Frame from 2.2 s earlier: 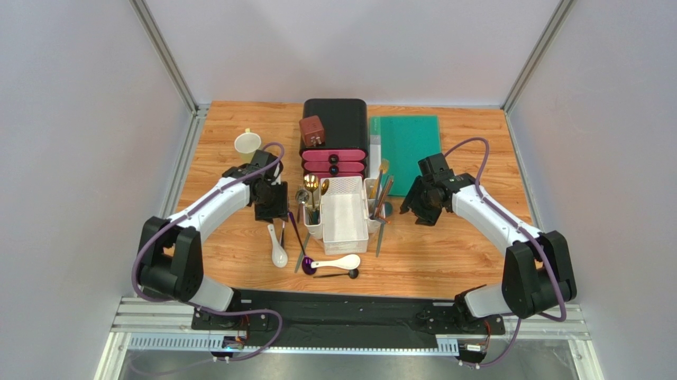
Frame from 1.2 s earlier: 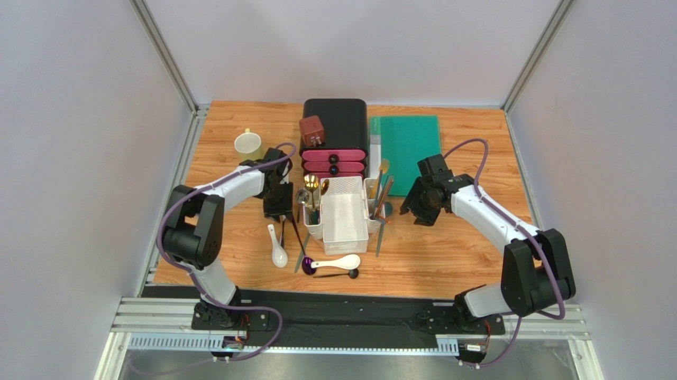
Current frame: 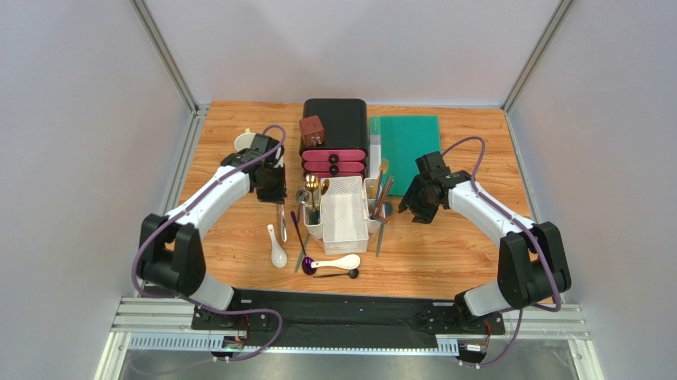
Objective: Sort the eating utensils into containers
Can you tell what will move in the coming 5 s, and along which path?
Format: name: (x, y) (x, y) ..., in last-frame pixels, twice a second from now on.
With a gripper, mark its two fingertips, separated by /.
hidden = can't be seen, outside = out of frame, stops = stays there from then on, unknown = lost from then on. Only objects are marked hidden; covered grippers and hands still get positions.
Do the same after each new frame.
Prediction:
silver fork: (281, 217) (278, 209) (270, 192) (268, 165) (308, 147) (344, 144) (368, 157) (374, 170) (377, 179) (377, 182) (376, 185)
robot's left gripper: (283, 203)/(283, 203) (280, 199)/(280, 199) (271, 195)/(271, 195) (260, 150)/(260, 150) (311, 142)/(311, 142) (350, 137)/(350, 137) (373, 150)/(373, 150) (381, 163)/(381, 163) (376, 177)/(378, 178) (360, 173)/(368, 177) (308, 148)/(321, 149)
robot's right gripper: (400, 211)/(413, 219) (400, 208)/(412, 216) (398, 207)/(411, 214) (397, 204)/(409, 212) (396, 202)/(408, 209) (396, 203)/(408, 211) (396, 203)/(408, 211) (396, 203)/(408, 211) (396, 203)/(408, 211) (397, 203)/(409, 211) (411, 202)/(426, 210)

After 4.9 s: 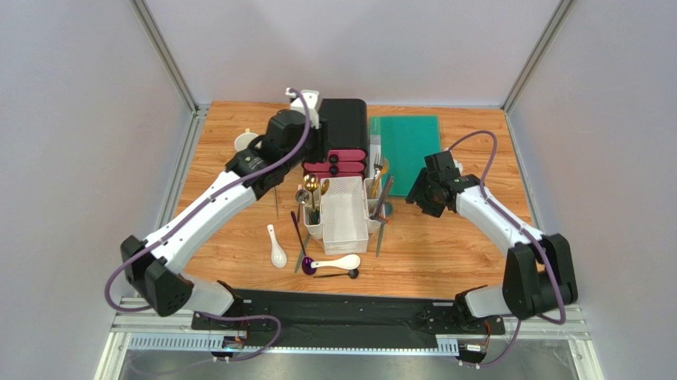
silver chopstick: (275, 194) (275, 194) (275, 194) (275, 194) (275, 194) (276, 194) (279, 195) (277, 199) (273, 193) (275, 184) (290, 181)
robot's left gripper: (320, 143)/(332, 145) (270, 205)/(286, 202) (268, 204)/(281, 200) (271, 191)/(283, 188) (273, 199)/(284, 196) (275, 202)/(284, 199) (280, 203)/(281, 203) (278, 214)/(278, 214) (274, 205)/(274, 205) (271, 198)/(271, 198) (288, 197)/(288, 197)
robot's right gripper: (408, 202)/(423, 210) (429, 205)/(444, 214) (434, 221)/(448, 229) (421, 215)/(435, 222) (420, 206)/(436, 212) (419, 198)/(435, 204) (421, 187)/(436, 193) (423, 182)/(438, 189) (421, 195)/(435, 202) (417, 203)/(430, 211) (417, 207)/(429, 215)

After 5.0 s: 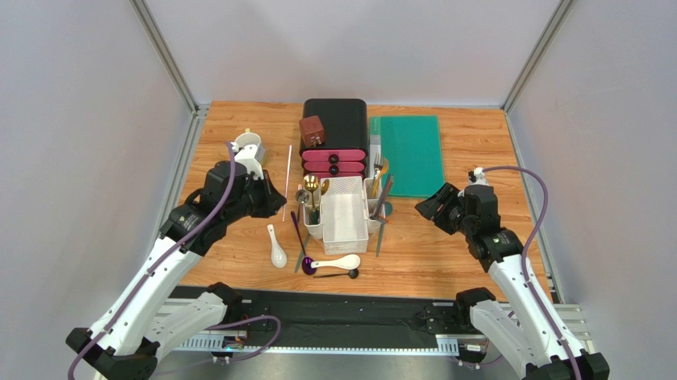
silver chopstick: (287, 183) (320, 171) (367, 173) (386, 179) (396, 204) (404, 208) (404, 217) (404, 218) (403, 218) (404, 219) (411, 216)
robot's left gripper: (285, 199)/(285, 199) (316, 187)/(316, 187) (355, 194)/(355, 194) (377, 186)/(377, 186) (378, 181)/(378, 181) (346, 175)/(351, 177) (310, 183)/(316, 185) (298, 191)/(304, 192) (292, 193)/(298, 193) (285, 195)/(290, 196) (286, 196)/(292, 197)
robot's right gripper: (417, 206)/(429, 214) (417, 208)/(429, 216) (416, 210)/(429, 218) (417, 212)/(429, 220) (417, 213)/(430, 221) (411, 190)/(429, 196) (399, 202)/(418, 204) (395, 215)/(413, 215) (401, 217)/(409, 217) (406, 222)/(406, 222) (415, 215)/(415, 215)

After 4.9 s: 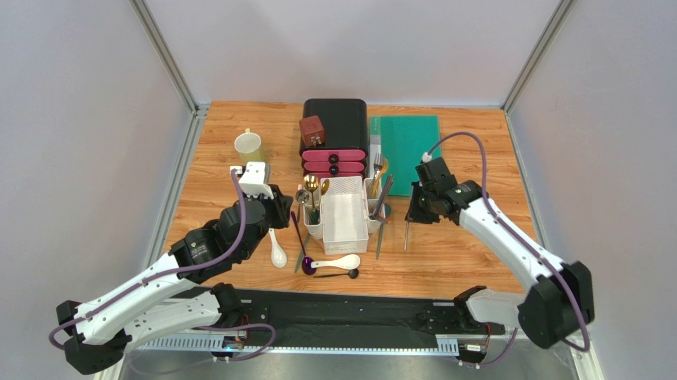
silver chopstick: (408, 222) (420, 197) (406, 191) (392, 184) (377, 184) (376, 189) (374, 181) (376, 191) (377, 196) stops
robot's left gripper: (286, 196)/(292, 197) (285, 197)/(291, 197) (287, 198)/(293, 198) (289, 199)/(294, 200) (290, 200)/(295, 200) (295, 205)/(300, 206) (297, 206)/(302, 207) (303, 207)/(308, 207) (307, 207)/(312, 208) (308, 206)/(312, 206) (311, 202)/(318, 204)
robot's right gripper: (410, 219)/(410, 219) (421, 199)/(421, 199) (409, 193)/(409, 193) (394, 178)/(394, 178) (376, 189)/(376, 189) (377, 192)/(377, 192) (374, 180)/(374, 180) (376, 191)/(376, 191) (377, 197)/(377, 197) (372, 205)/(382, 201) (389, 206)/(401, 202)

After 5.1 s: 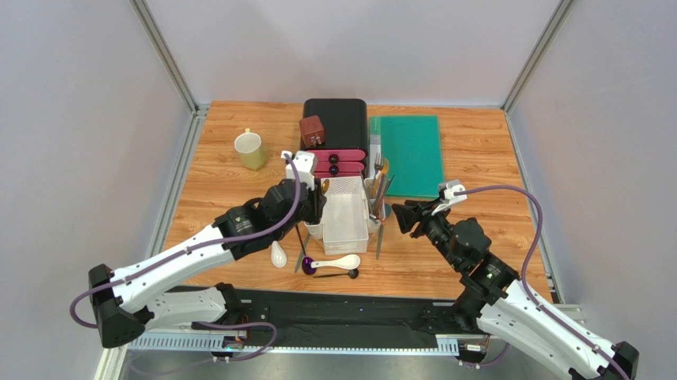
robot's left gripper: (318, 197)/(326, 198) (346, 163)/(362, 167) (359, 163)/(371, 167) (369, 171)/(370, 171) (371, 179)/(372, 179) (376, 187)/(383, 191) (360, 173)/(375, 179) (307, 172)/(327, 175) (265, 214)/(283, 210) (265, 234)/(280, 226) (271, 243)/(286, 237)
robot's right gripper: (392, 206)/(404, 202) (408, 204)/(421, 202) (418, 204)/(430, 203) (419, 205)/(431, 204) (418, 207)/(430, 206) (418, 207)/(429, 206) (417, 207)/(429, 207) (417, 210)/(428, 210) (421, 212)/(433, 213) stops

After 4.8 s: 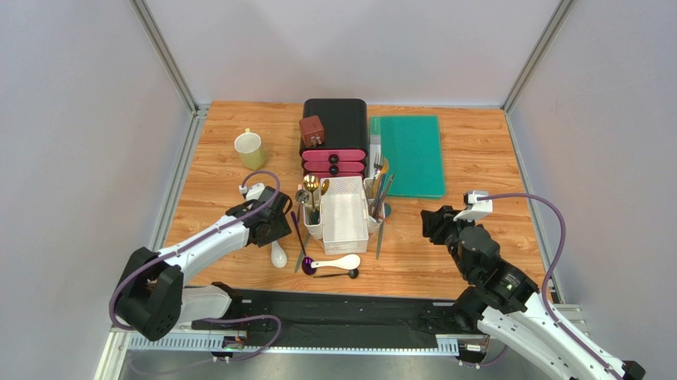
white ceramic spoon: (277, 248) (277, 248) (279, 250) (281, 252) (272, 242) (266, 225) (281, 204) (308, 179) (330, 164) (342, 166) (341, 160)
robot's left gripper: (270, 238)/(285, 231) (270, 246)/(285, 239) (277, 245)/(283, 243) (280, 243)/(280, 243) (273, 238)/(273, 238) (256, 213)/(256, 213) (274, 199)/(274, 199) (301, 169)/(301, 169) (326, 152)/(326, 152) (338, 154)/(338, 154) (339, 154)/(339, 154)
robot's right gripper: (422, 212)/(434, 213) (421, 213)/(433, 214) (421, 213)/(433, 214) (422, 213)/(434, 214) (421, 213)/(432, 214) (417, 214)/(430, 215) (407, 201)/(423, 198) (377, 208)/(394, 198) (360, 198)/(378, 185) (356, 186)/(375, 168) (348, 218)/(369, 198)

